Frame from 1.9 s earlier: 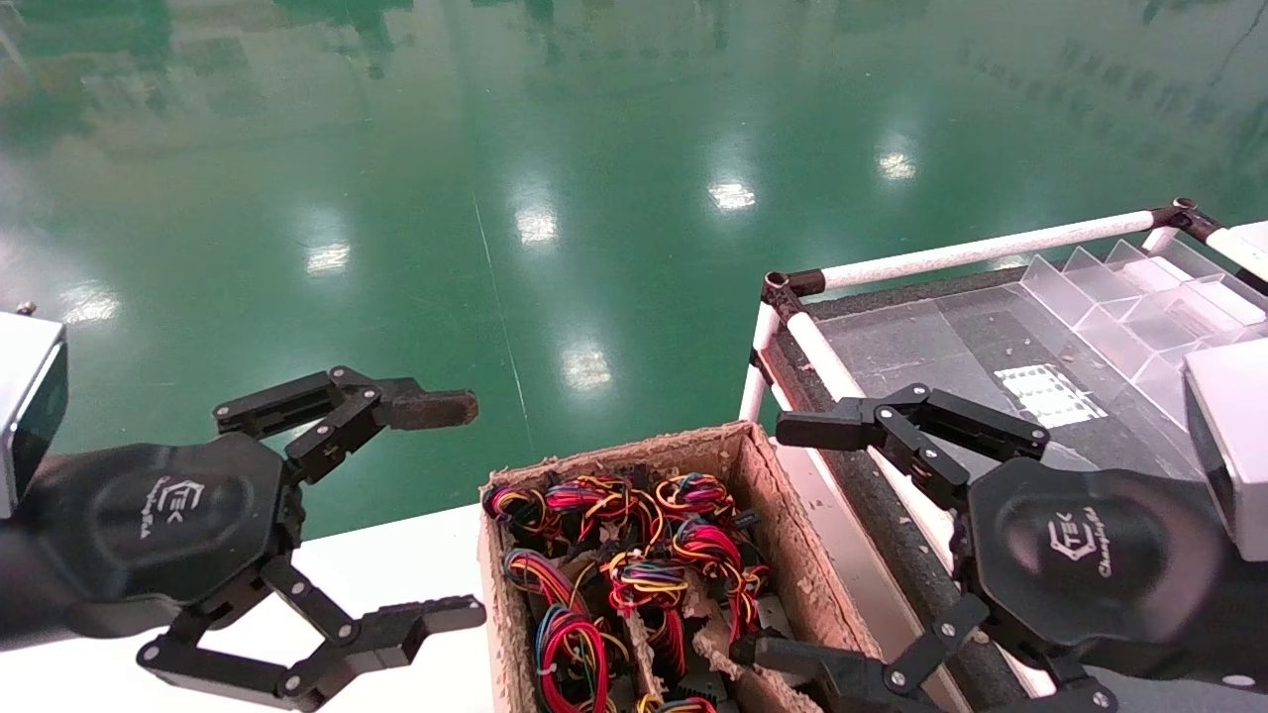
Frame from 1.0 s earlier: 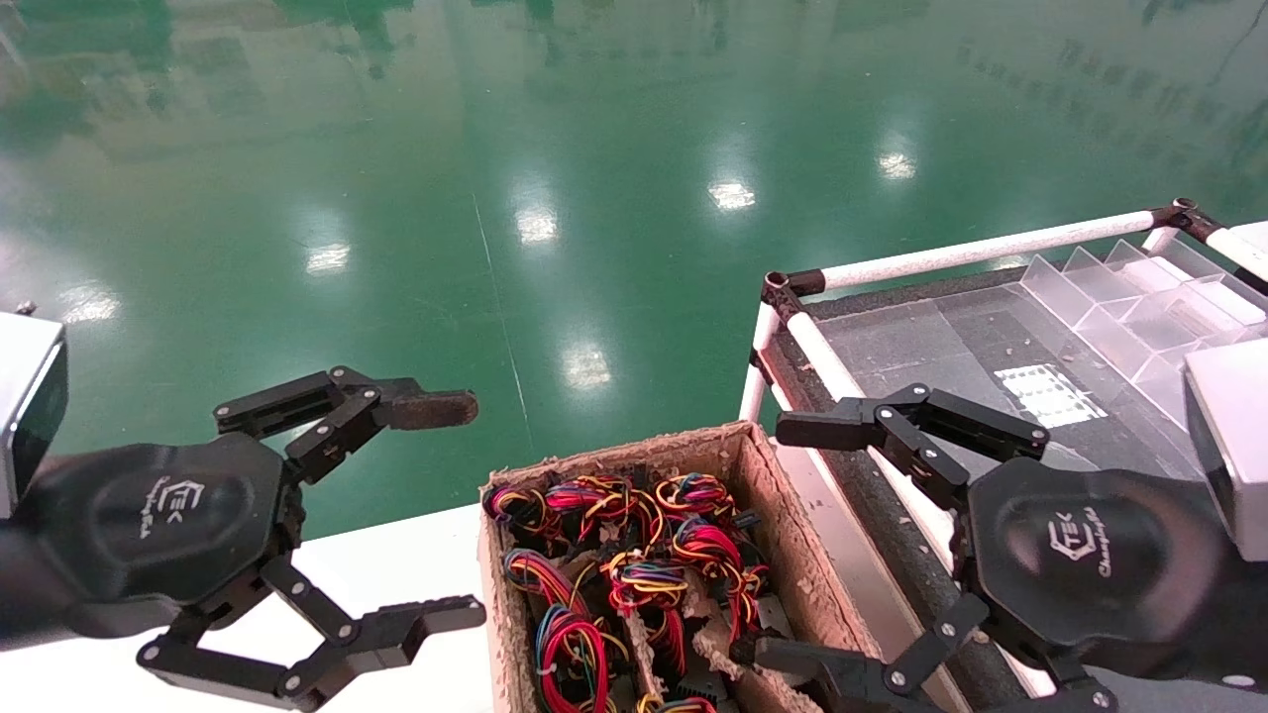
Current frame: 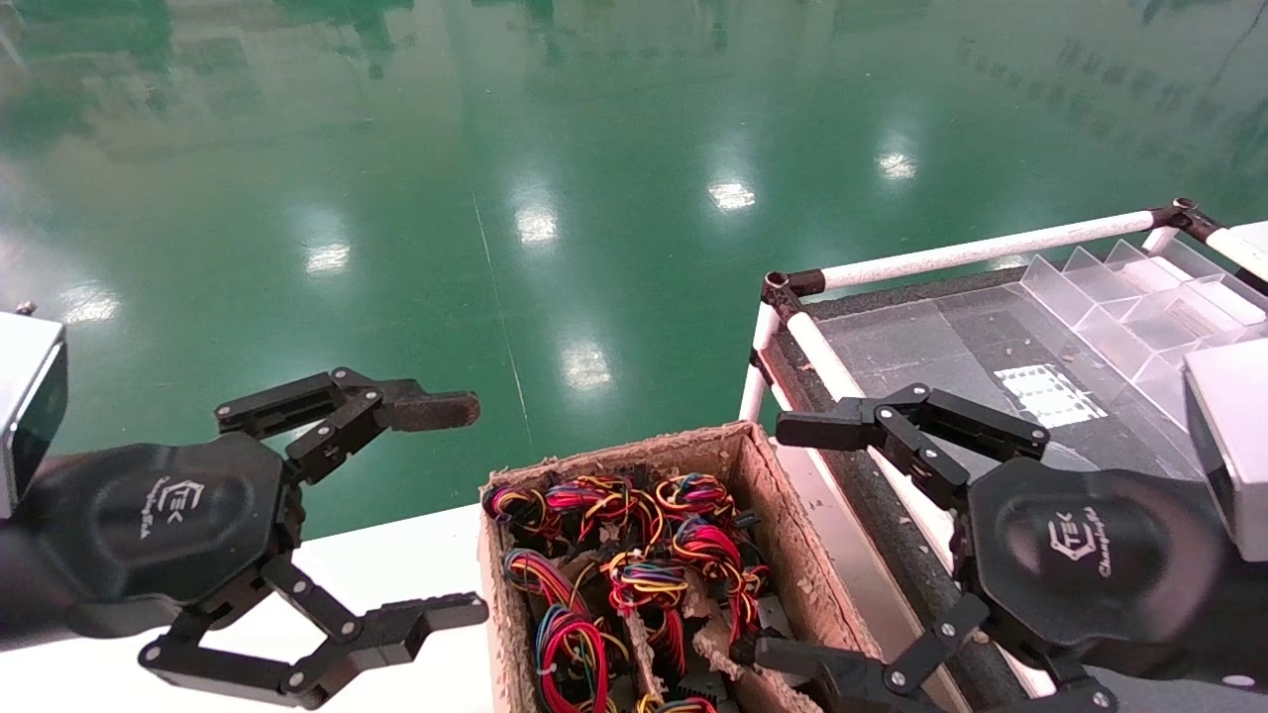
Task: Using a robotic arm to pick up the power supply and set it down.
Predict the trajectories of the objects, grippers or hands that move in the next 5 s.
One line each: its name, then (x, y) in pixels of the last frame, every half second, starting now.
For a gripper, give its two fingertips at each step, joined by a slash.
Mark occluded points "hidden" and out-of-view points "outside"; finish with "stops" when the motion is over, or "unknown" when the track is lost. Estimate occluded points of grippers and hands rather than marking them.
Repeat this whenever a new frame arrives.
robot's left gripper: (326, 569)/(347, 389) (342, 550)/(358, 400) (367, 508)/(374, 429) (376, 477)/(378, 456) (376, 478)/(378, 455) (367, 507)/(374, 430) (342, 550)/(358, 400) (326, 569)/(347, 389) stops
robot's right gripper: (735, 666)/(746, 479) (735, 666)/(746, 479) (735, 666)/(746, 479) (735, 666)/(746, 479) (735, 666)/(746, 479) (754, 627)/(770, 472) (770, 588)/(790, 487) (732, 610)/(751, 522) (704, 633)/(723, 546) (694, 635)/(711, 556) (686, 628)/(697, 575)

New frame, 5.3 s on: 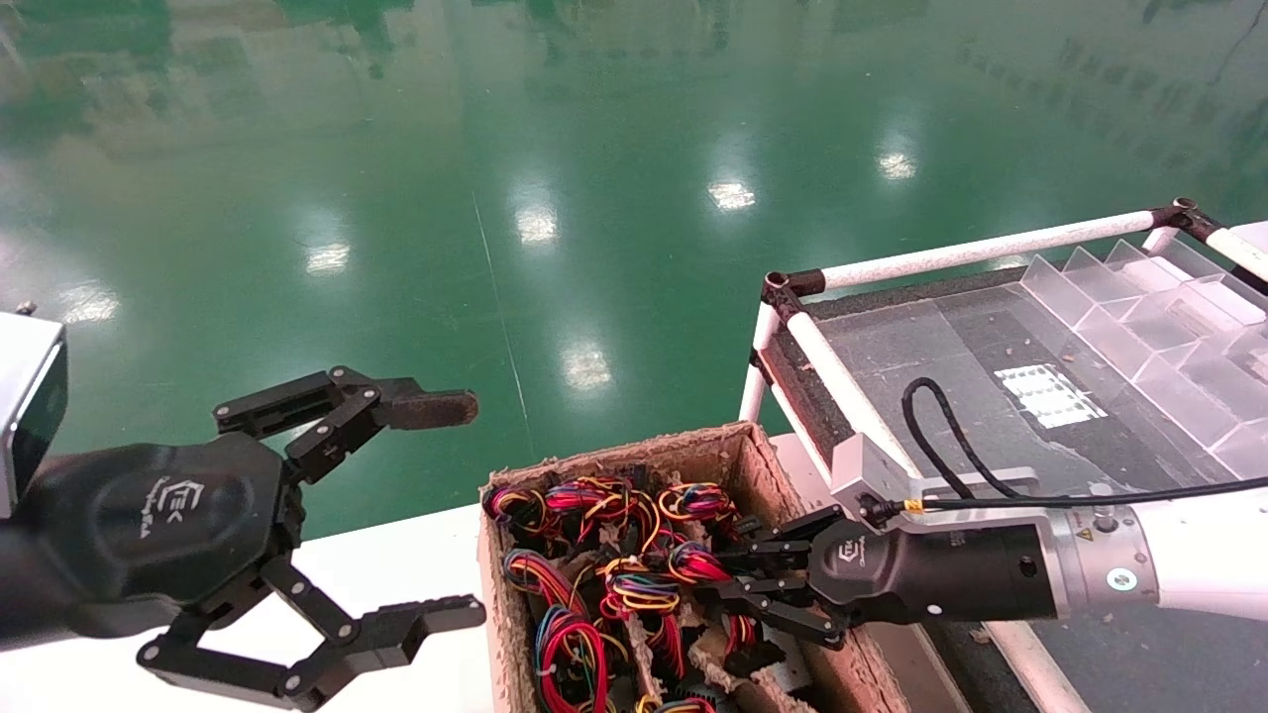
grey power supply with coloured cables: (743, 622) (743, 618) (749, 560) (785, 427) (918, 321) (992, 318) (1026, 329) (1012, 332) (980, 325) (968, 288) (940, 271)
robot's right gripper: (690, 620)/(696, 590) (695, 591)/(697, 581) (718, 485)/(719, 476) (790, 303)/(792, 293) (945, 180)/(949, 170) (1064, 188)/(1069, 180) (1070, 196)/(1075, 190) (1055, 205)/(1060, 199) (1002, 205)/(1007, 198) (992, 159)/(997, 152) (954, 159)/(958, 152)

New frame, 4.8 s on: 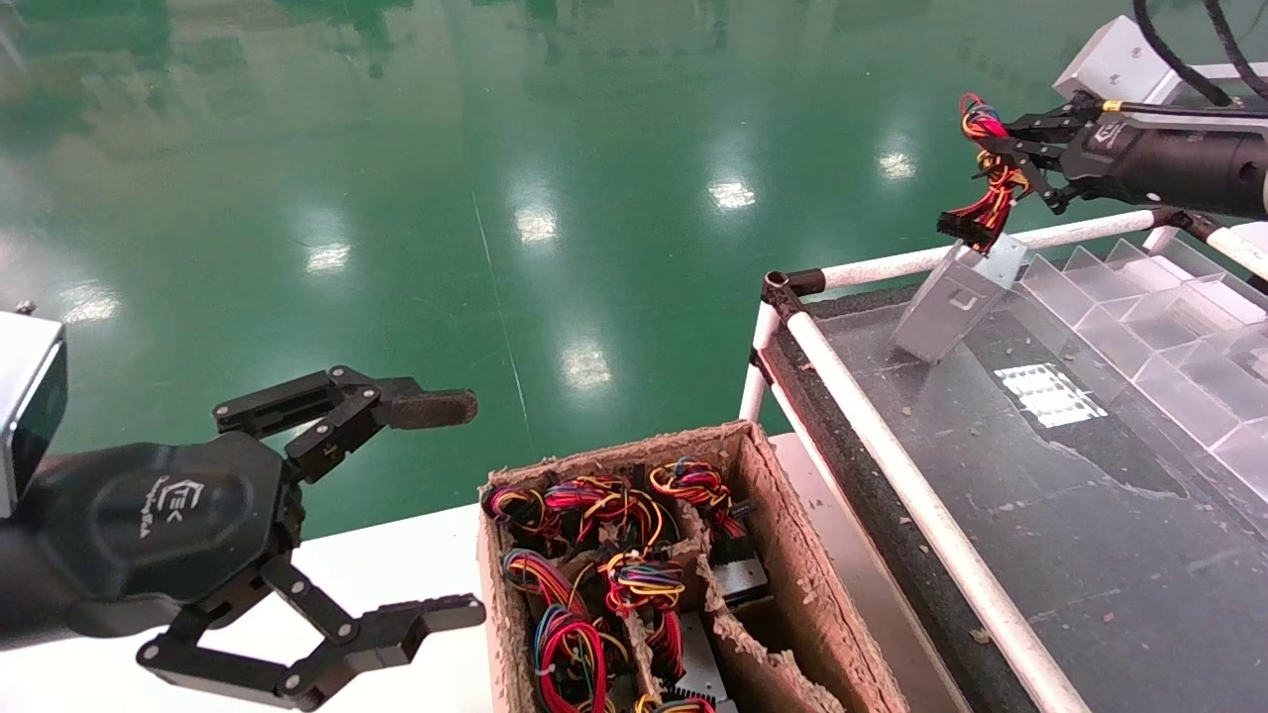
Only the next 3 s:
grey power supply with coloured cables: (963, 267) (905, 276) (872, 281) (857, 283) (841, 285) stops
robot's right gripper: (975, 155)/(980, 148) (912, 167)/(916, 160) (860, 165)/(864, 158) (829, 166)/(832, 159) (834, 164)/(841, 149) (840, 91)/(869, 50) (780, 142)/(829, 80)

